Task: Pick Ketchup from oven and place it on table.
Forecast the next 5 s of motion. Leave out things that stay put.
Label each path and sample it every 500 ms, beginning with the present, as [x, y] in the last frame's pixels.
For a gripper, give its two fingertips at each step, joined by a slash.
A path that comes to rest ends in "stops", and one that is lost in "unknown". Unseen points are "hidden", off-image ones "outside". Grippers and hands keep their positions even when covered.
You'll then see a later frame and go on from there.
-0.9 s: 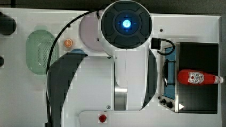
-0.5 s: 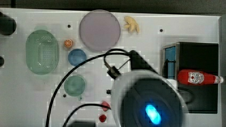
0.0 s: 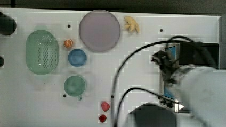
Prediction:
red ketchup bottle: hidden hidden [199, 77] [200, 77] [194, 67] [177, 48] [122, 53] [126, 62] [127, 69] hidden [127, 69]
gripper: [177, 84]/[166, 62] [206, 88]/[201, 68] [205, 90]/[206, 71] [195, 85]/[195, 72] [201, 86]/[200, 73] [153, 50]/[146, 35] [112, 67]/[104, 58] [125, 73]/[118, 64] [129, 77]/[121, 67] [128, 73]/[119, 60] [134, 55]/[121, 33]

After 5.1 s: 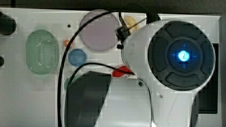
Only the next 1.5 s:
gripper: [137, 61]/[123, 38] [139, 73]/[124, 52] [139, 75]/[126, 53] [136, 73]/[123, 52]

